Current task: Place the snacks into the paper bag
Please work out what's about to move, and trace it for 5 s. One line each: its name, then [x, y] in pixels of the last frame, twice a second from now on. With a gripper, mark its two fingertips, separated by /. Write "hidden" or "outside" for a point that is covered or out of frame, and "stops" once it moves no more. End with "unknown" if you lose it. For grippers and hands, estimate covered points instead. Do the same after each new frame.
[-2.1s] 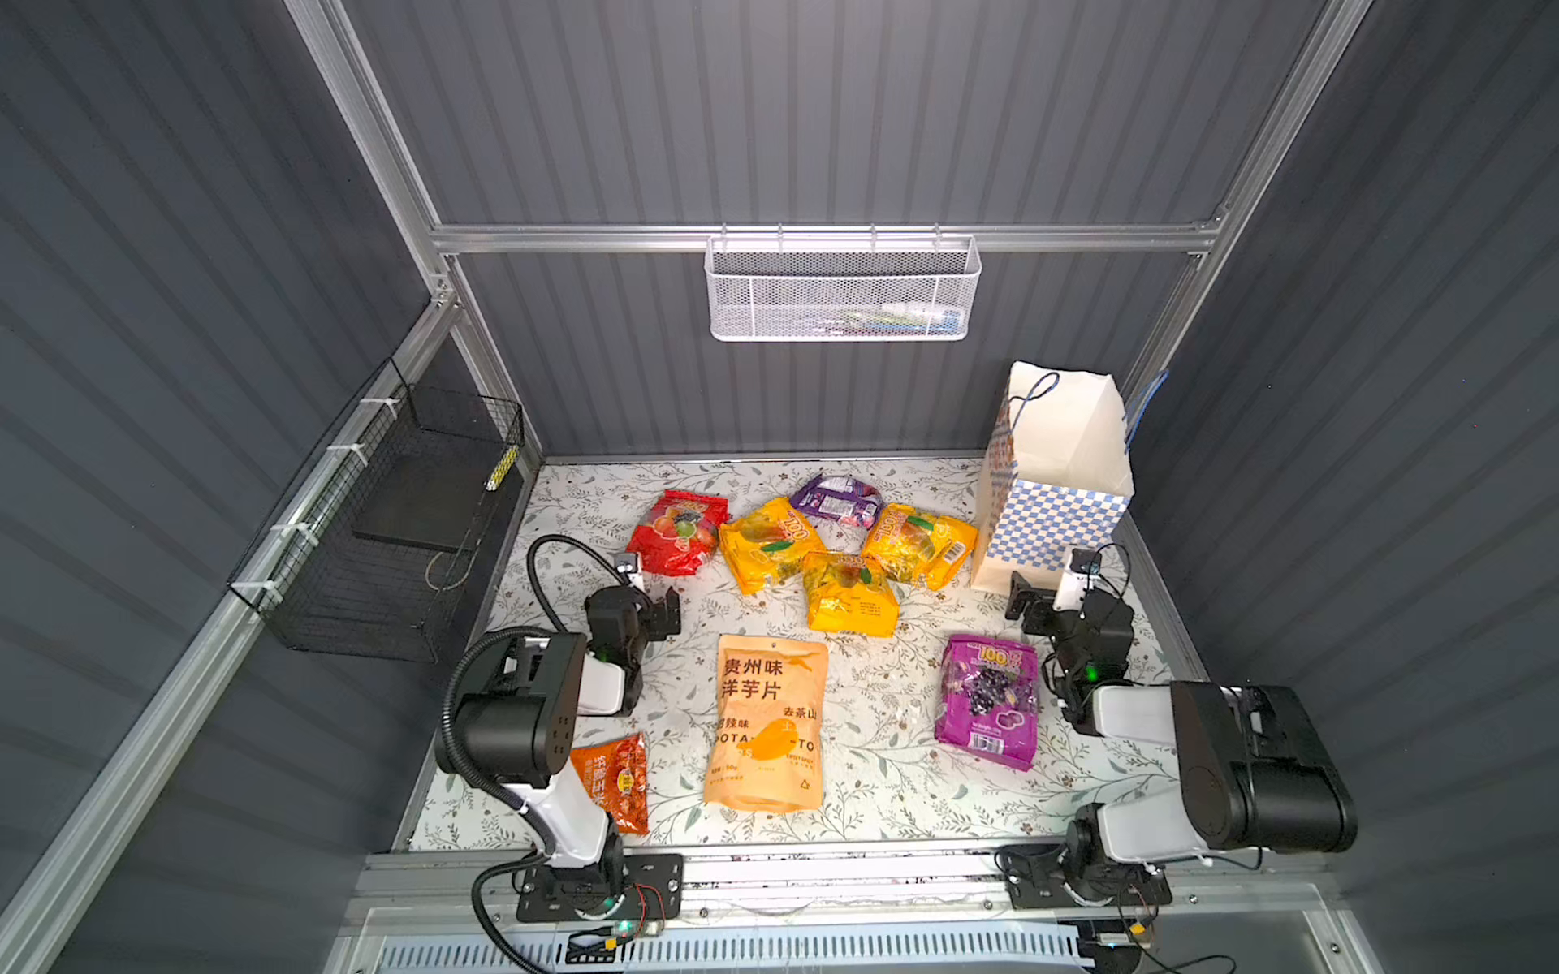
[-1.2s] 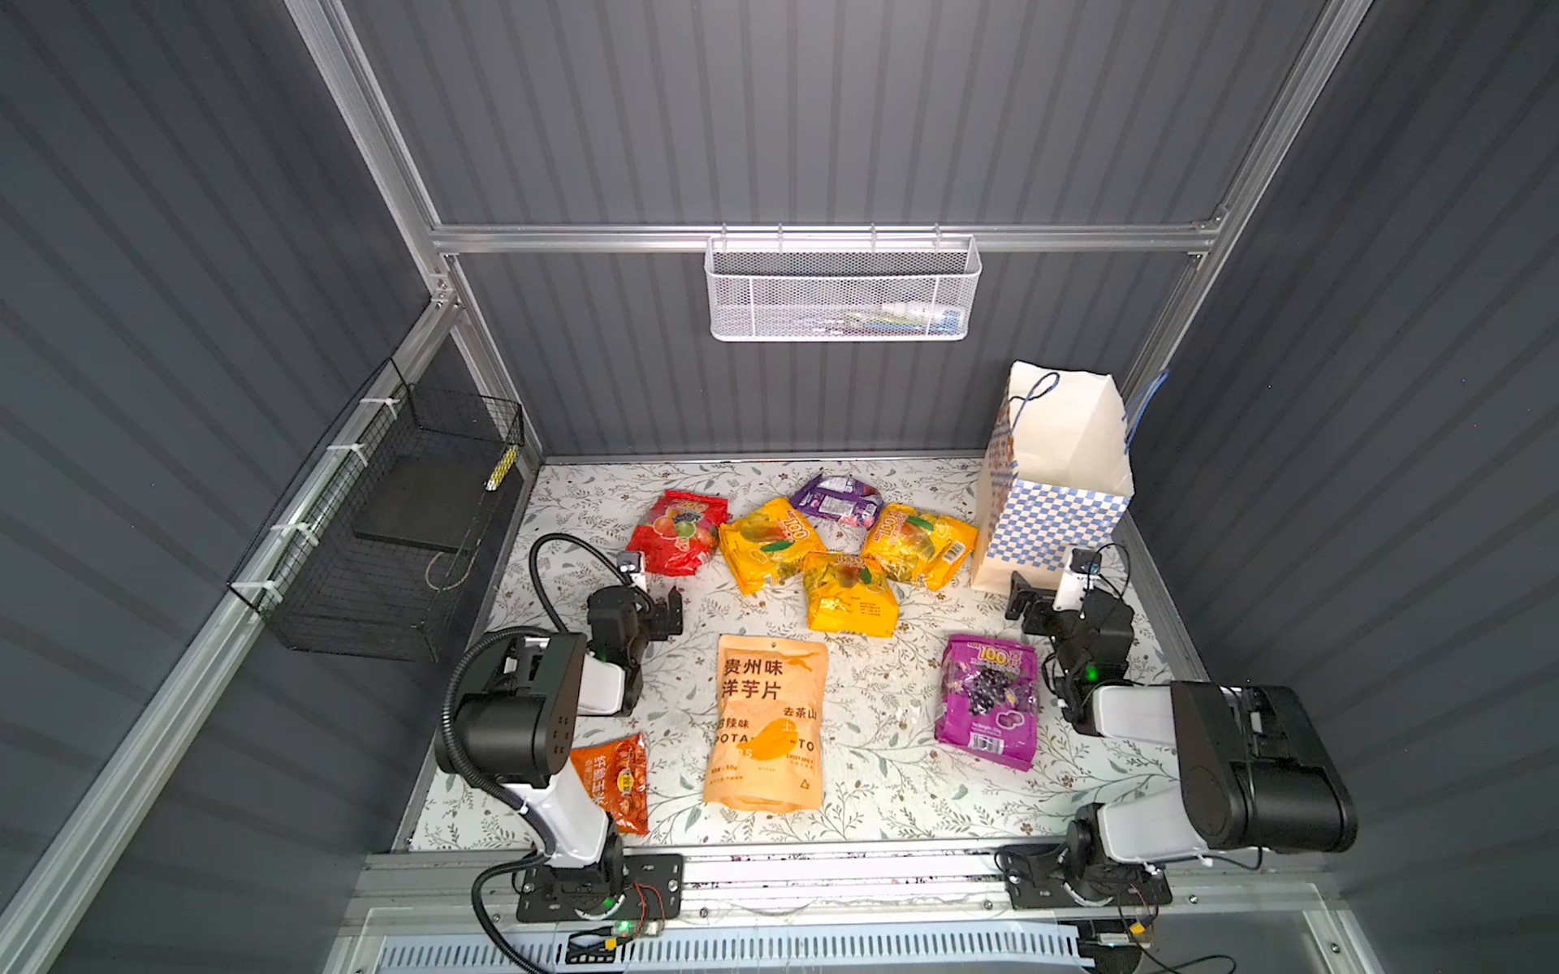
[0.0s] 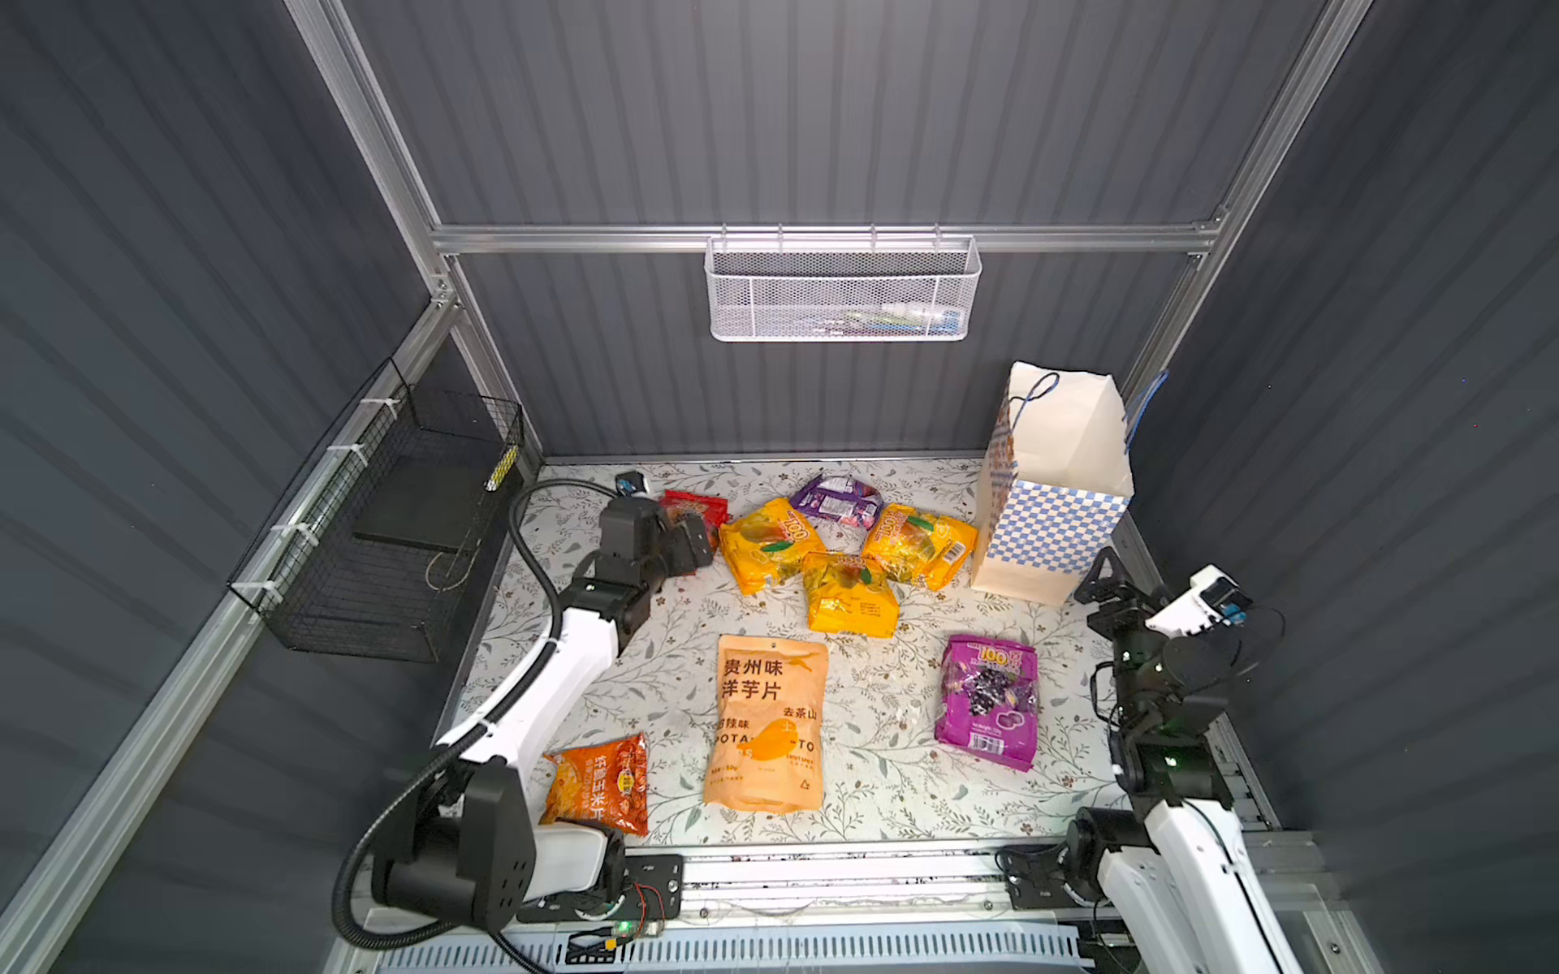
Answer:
large orange potato chip pouch: [767, 723] [767, 723] [767, 723] [774, 712] [770, 713] [771, 713] [776, 713] [782, 713] [796, 723] [789, 706] [785, 650]
left gripper: [704, 519]/[709, 560] [767, 663]/[765, 711] [777, 689]/[775, 735] [782, 693]/[780, 730] [775, 693]/[772, 730] [775, 695]/[772, 735] [775, 687]/[772, 723] [775, 679]/[772, 711] [770, 694]/[767, 721] [765, 679]/[765, 701] [763, 636]/[763, 660]
right gripper: [1079, 589]/[1108, 553] [1063, 623]/[1075, 584] [1045, 660]/[1043, 621] [1040, 664]/[1029, 625] [1037, 663]/[1024, 622] [1033, 667]/[1018, 625] [1035, 666]/[1020, 622] [1038, 665]/[1021, 618] [1077, 567]/[1074, 524] [1118, 482]/[1140, 443] [1114, 461]/[1140, 424]

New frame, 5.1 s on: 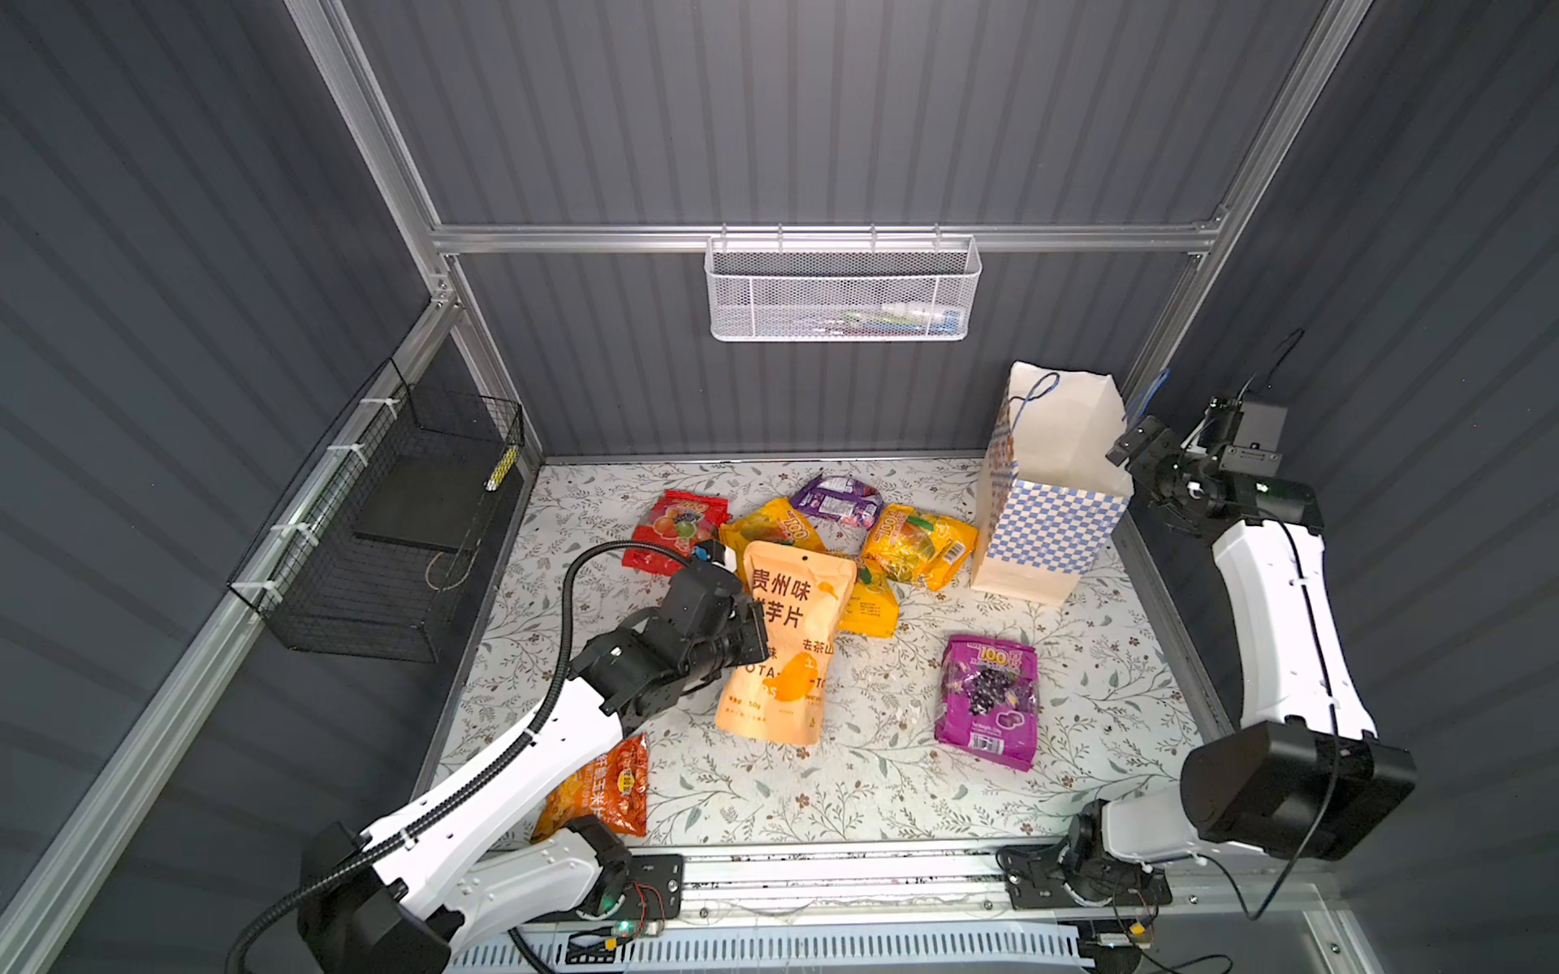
large orange potato chip pouch: [784, 643] [778, 618] [769, 599] [741, 575] [708, 535] [784, 435] [915, 433] [938, 439] [924, 403] [909, 450] [879, 488]
blue checkered paper bag: [1052, 482] [1052, 482] [1062, 472] [1034, 462] [909, 496] [904, 522] [950, 529] [948, 533] [948, 534] [926, 530] [912, 524]
left gripper: [763, 631]/[763, 655] [758, 614]/[758, 639] [753, 600]/[753, 623] [730, 582]/[731, 604] [695, 551]/[696, 573] [738, 429]/[730, 453] [867, 419]/[861, 442] [898, 435]/[898, 459] [897, 415]/[897, 440] [897, 451]/[897, 475] [882, 485]/[881, 506]
right gripper: [1113, 458]/[1140, 421] [1110, 463]/[1129, 442] [1114, 457]/[1126, 442] [1089, 459]/[1097, 444] [991, 510]/[988, 493] [972, 537]/[971, 517] [992, 544]/[995, 524] [995, 551]/[997, 531] [983, 552]/[983, 533] [973, 547]/[974, 529] [957, 544]/[959, 524]

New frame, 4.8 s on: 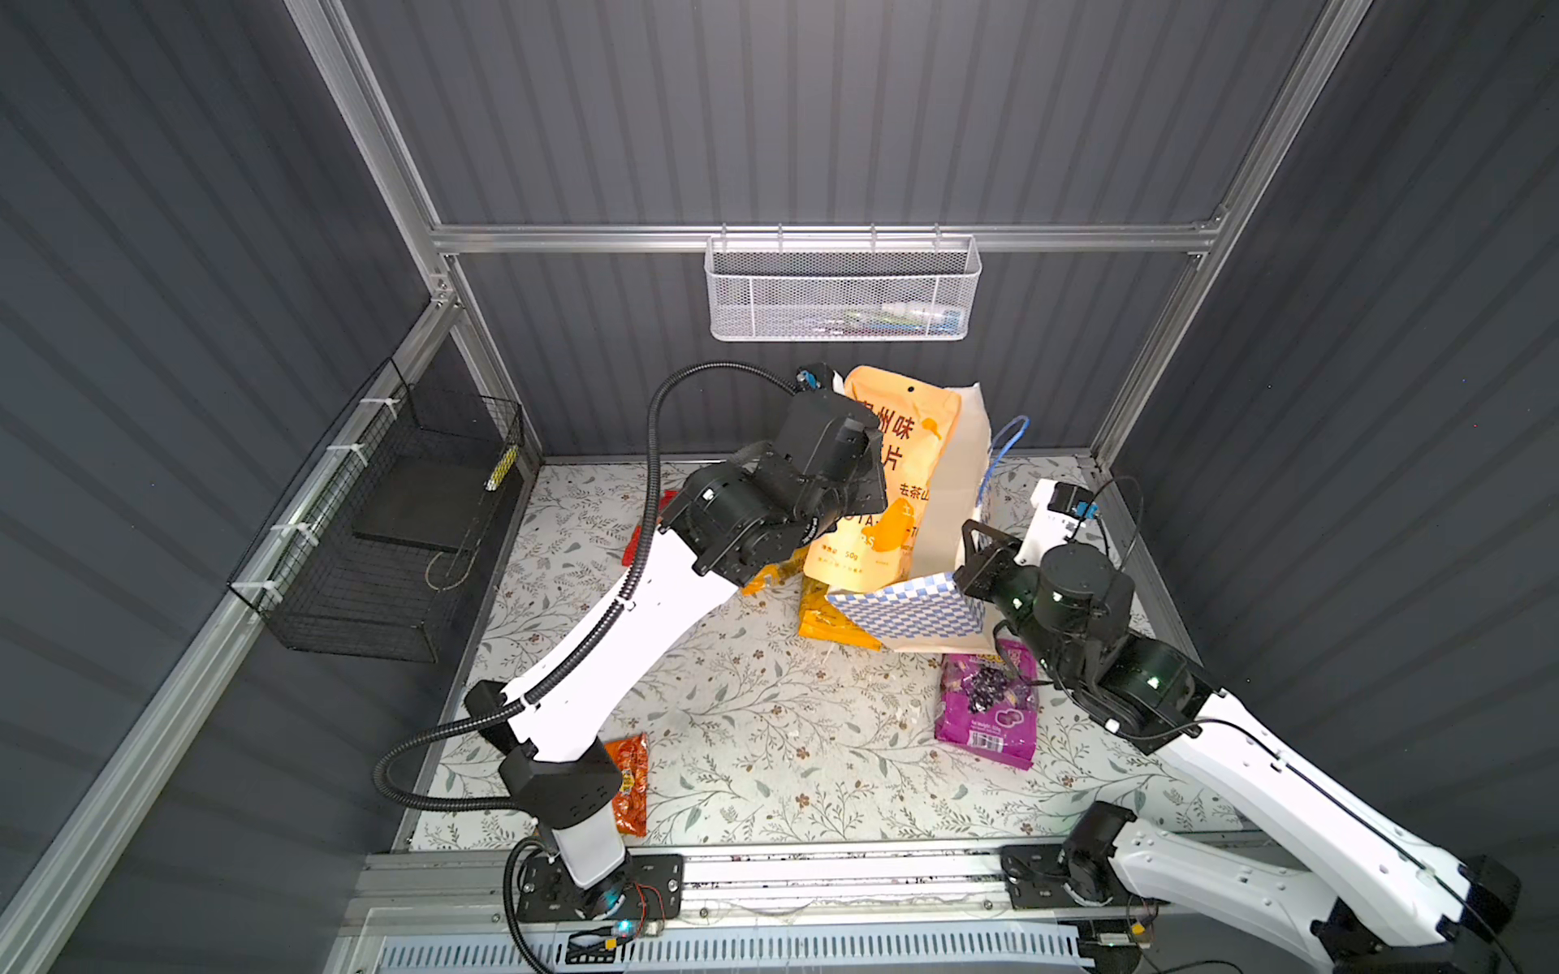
large orange potato chip pouch: [884, 480] [870, 504] [894, 497] [896, 533] [902, 544] [904, 540] [900, 540] [894, 545] stops
blue checkered paper bag: [918, 524] [899, 524] [896, 524] [890, 528] [899, 530] stops
left gripper: [882, 480]/[882, 502] [882, 494]/[879, 516] [918, 485]/[913, 504] [920, 517]/[913, 537] [921, 479]/[919, 518] [843, 514]/[839, 566] [747, 635]/[746, 675] [687, 673]/[686, 707] [659, 718]/[629, 761] [651, 741]/[620, 776] [644, 750]/[621, 769]
right gripper: [965, 543]/[967, 524] [940, 545]/[943, 526] [933, 545]/[935, 526] [931, 547]/[933, 528] [944, 542]/[947, 524] [951, 541]/[952, 524] [947, 546]/[945, 529] [942, 553]/[940, 536] [943, 556]/[941, 541] [950, 559]/[947, 542] [961, 562]/[959, 545]

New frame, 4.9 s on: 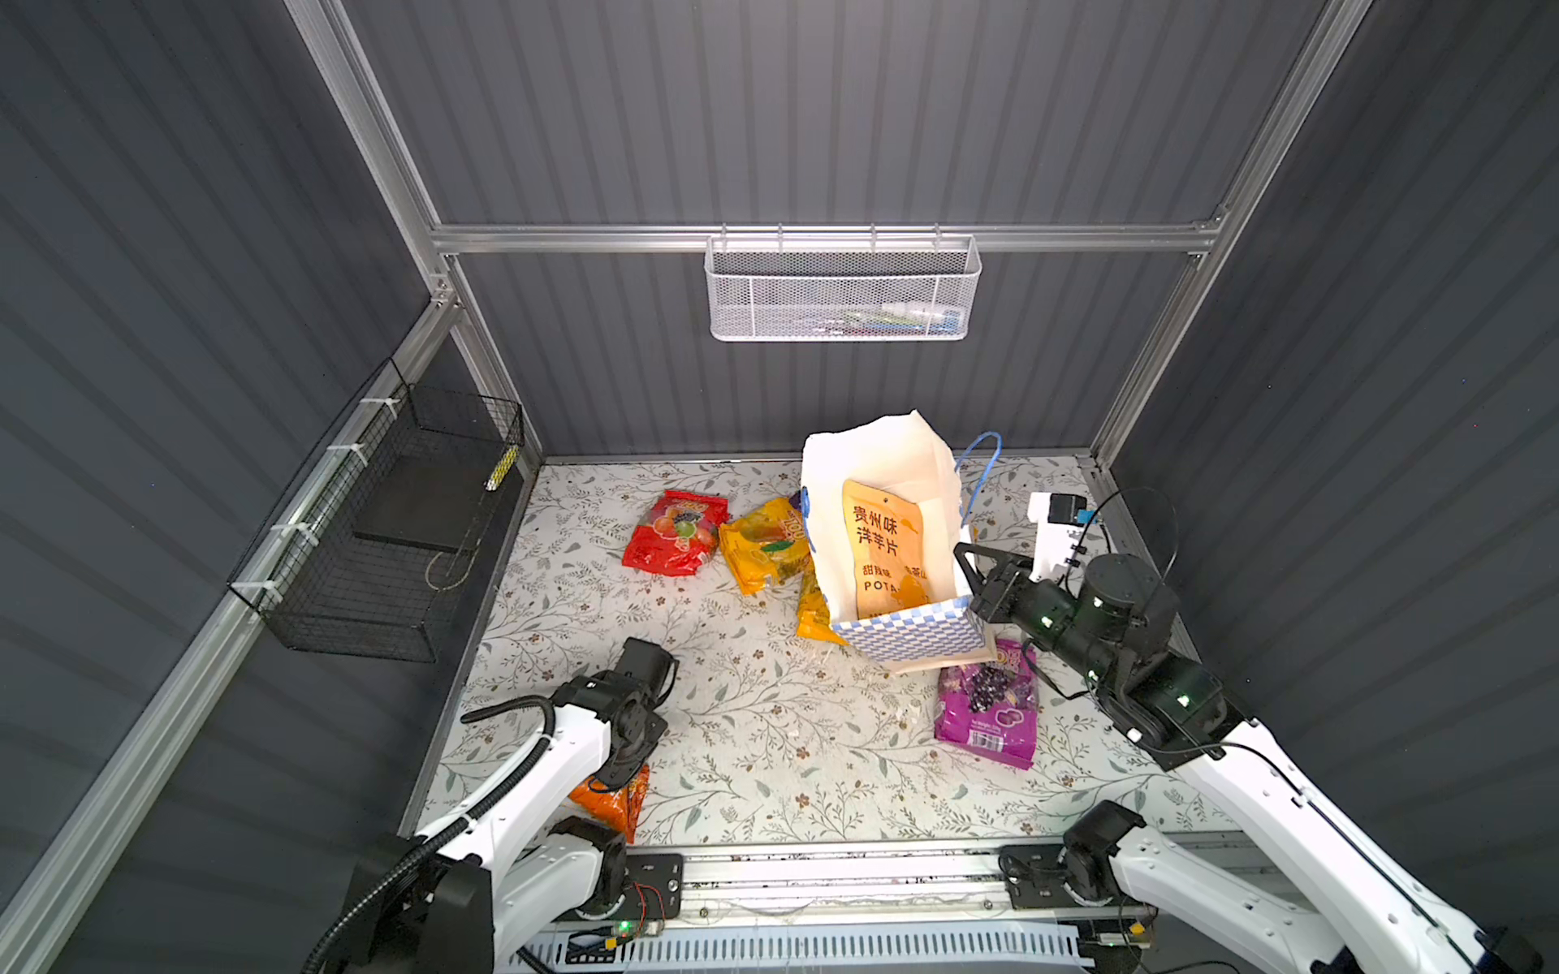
large orange potato chip pouch: [889, 555] [889, 555] [889, 551] [887, 552] [887, 553] [887, 553] [887, 555] [887, 555] [896, 550] [909, 549] [933, 564]
small red-orange snack packet: [609, 794] [646, 721] [682, 519] [843, 449] [885, 485] [892, 516] [882, 528] [913, 545] [922, 550] [932, 552] [952, 550]
blue checkered paper bag: [892, 541] [896, 541] [893, 541] [892, 541] [892, 541] [892, 541] [892, 543] [894, 541] [913, 538] [931, 535] [948, 532]
left gripper: [638, 765]/[614, 784] [669, 690]/[650, 711] [698, 511]/[689, 535] [864, 447]/[856, 467] [909, 473]/[905, 494] [923, 494]/[918, 516] [923, 492]/[921, 519] [931, 431]/[938, 468] [903, 550]/[892, 585] [890, 654]/[864, 688] [931, 696]/[907, 731]
right gripper: [960, 562]/[957, 545] [966, 562]/[963, 545] [959, 557]/[957, 540] [950, 547]/[947, 532] [946, 545]/[944, 531] [945, 545]/[943, 531] [948, 548]/[945, 533] [952, 541]/[950, 526] [970, 528]/[968, 514] [987, 518]/[985, 504] [1001, 517]/[999, 501]

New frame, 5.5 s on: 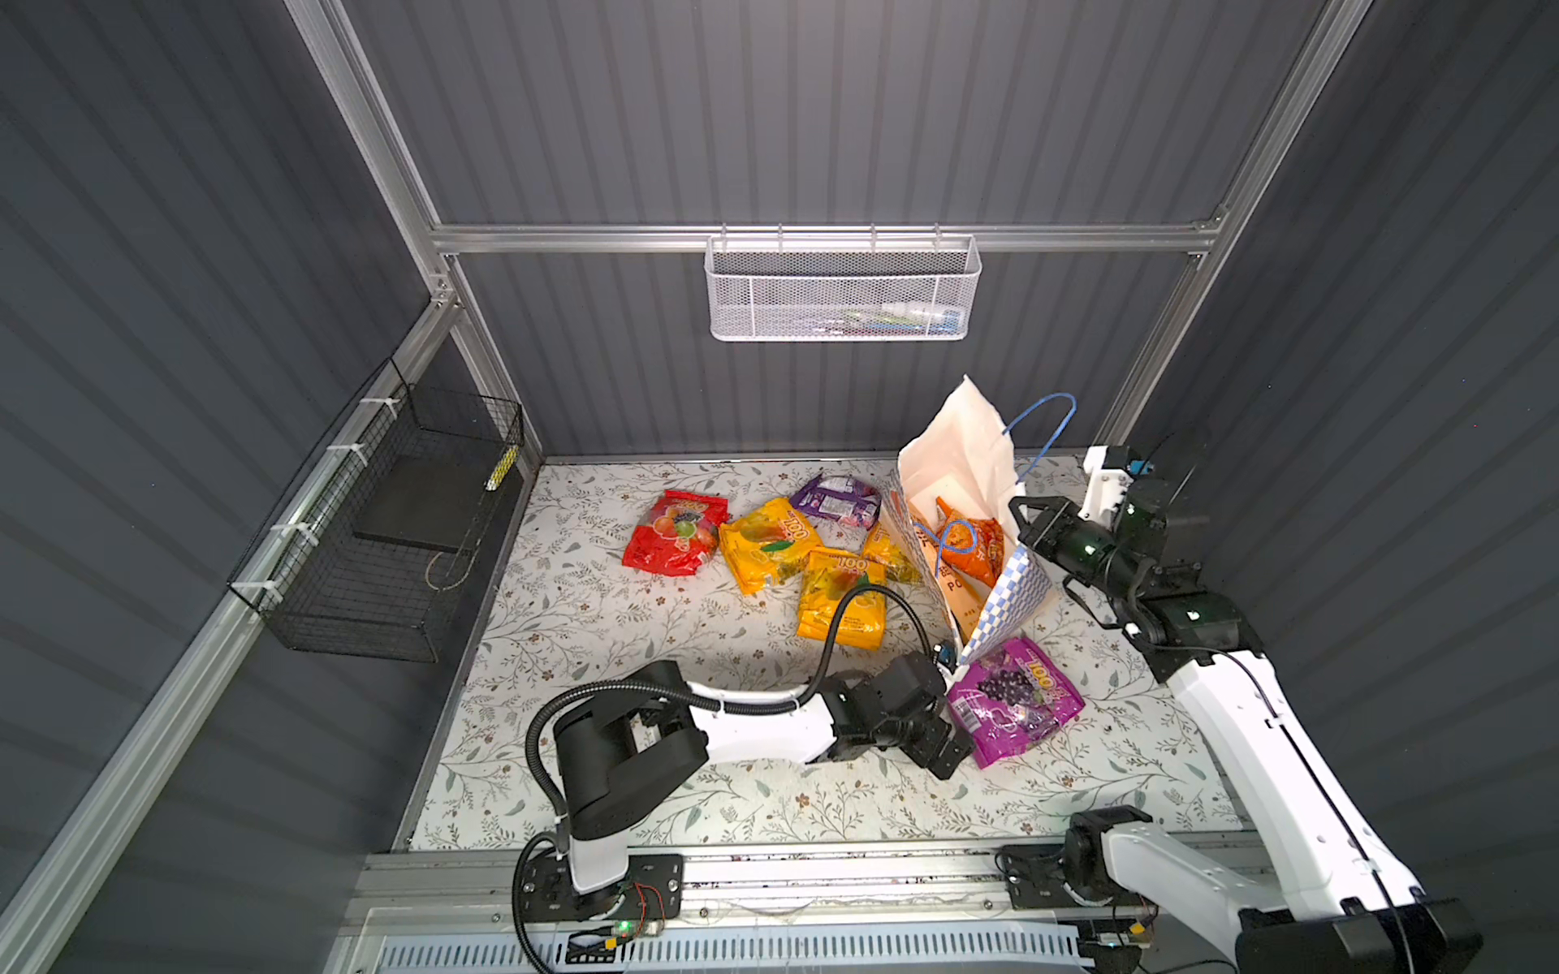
large orange potato chip pouch: [957, 580] [963, 571] [972, 560] [968, 562] [960, 569] [962, 580] [978, 598] hidden [1018, 638] hidden hidden
small red-orange snack packet: [972, 548] [988, 541] [997, 537] [994, 547] [988, 561] [991, 578] [1010, 600] hidden [1035, 623] hidden hidden
magenta grape snack pouch: [1011, 699] [1011, 699] [1013, 699] [994, 710] [970, 724] [944, 708] [917, 646] [987, 577] [1037, 566] [1016, 569] [989, 574]
blue checkered paper bag: [965, 528] [977, 518] [983, 520] [989, 524] [995, 528] [1007, 542] [1029, 569] [1041, 596] [1039, 603] [1020, 601] [996, 596]
left gripper: [972, 738]/[950, 774] [964, 704]/[940, 731] [974, 693]/[955, 715] [961, 699]/[944, 722] [942, 708]/[925, 734] [920, 691]/[903, 720] [892, 635]/[877, 668] [961, 565]/[944, 599] [1032, 554]/[1013, 586] [1024, 550]/[1005, 580] [1003, 546]/[983, 576]
right gripper: [1016, 516]/[1013, 499] [1030, 510]/[1028, 493] [1037, 511]/[1034, 494] [1043, 520]/[1043, 502] [1051, 531]/[1052, 513] [1064, 550]/[1067, 530] [1087, 579]/[1091, 559] [1089, 594]/[1094, 575] [1091, 608]/[1098, 587] [1061, 593]/[1062, 573] [1036, 581]/[1034, 562]

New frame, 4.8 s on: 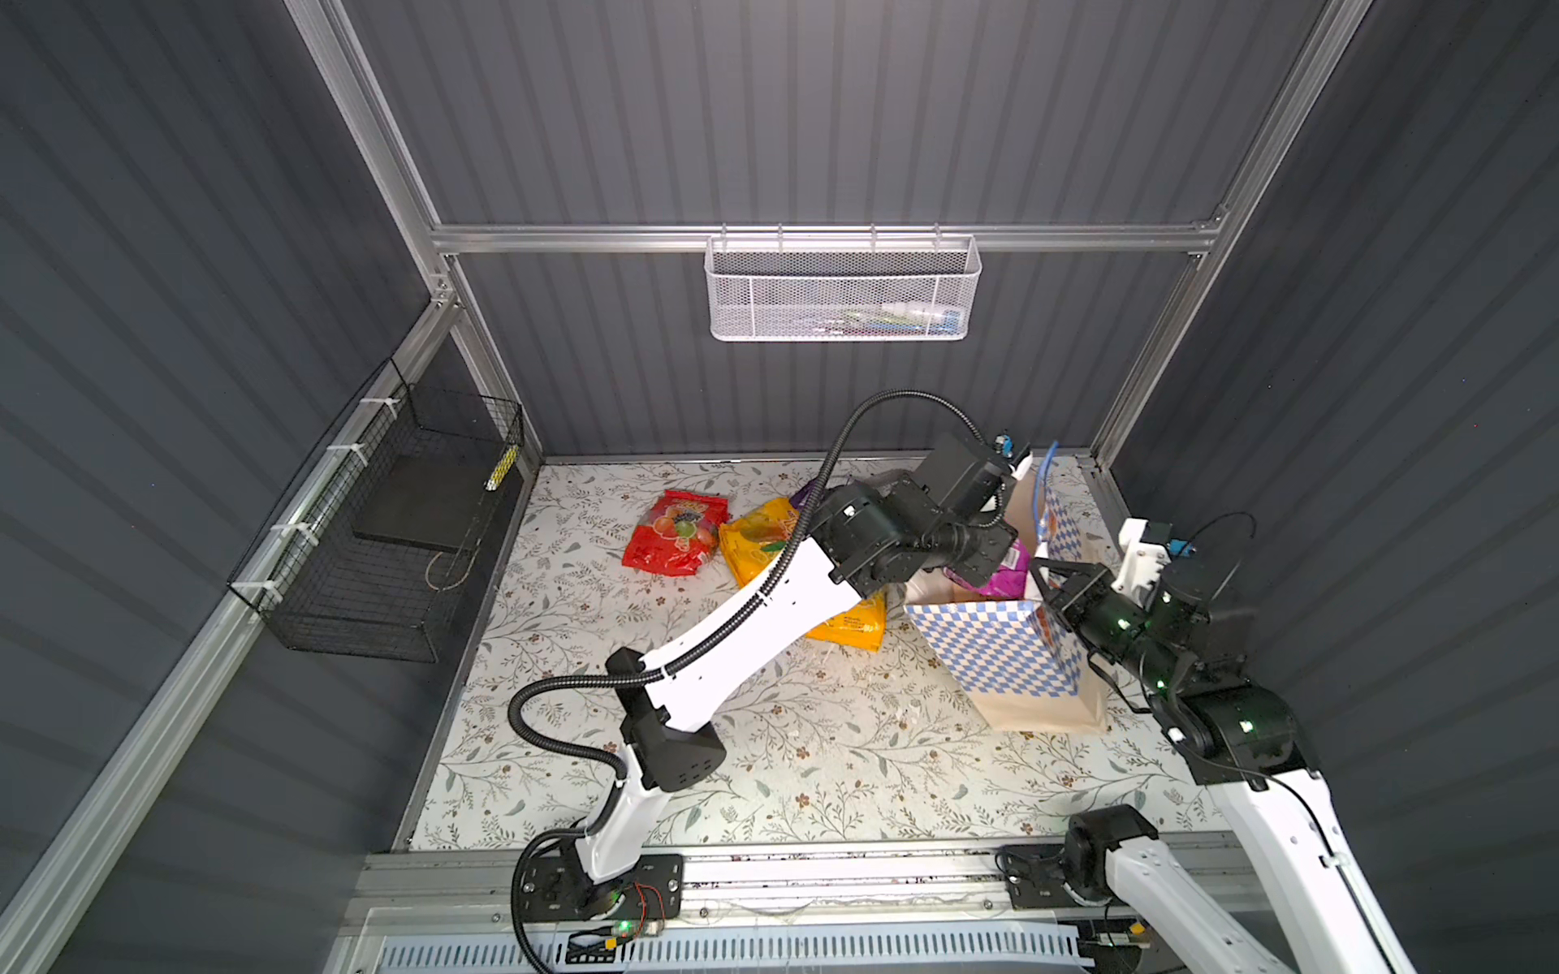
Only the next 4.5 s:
small red-orange snack packet: hidden hidden [998, 643] hidden hidden [1033, 611] stops
magenta grape snack pouch: [994, 570] [982, 580] [996, 604] [1023, 638] [1035, 652] [1035, 650] [1032, 646] stops
blue checkered paper bag: [1006, 599] [982, 592] [1013, 613] [1023, 618] [1030, 620] [1036, 618] stops
left gripper: [1009, 545]/[989, 575] [994, 548]/[974, 577] [1007, 566]/[985, 597] [1047, 616]/[1020, 649] [1074, 644]/[1041, 682] [1053, 631]/[1018, 674] [974, 642]/[944, 688] [908, 639]/[887, 685] [867, 613]/[855, 657] [851, 592]/[843, 634]
right gripper: [1038, 580]/[1035, 560] [1033, 582]/[1033, 565] [1053, 617]/[1054, 598] [1066, 635]/[1070, 615] [1076, 642]/[1083, 622] [1084, 644]/[1089, 625] [1083, 631]/[1090, 611] [1086, 624]/[1098, 603] [1094, 630]/[1114, 605] [1097, 634]/[1122, 606]

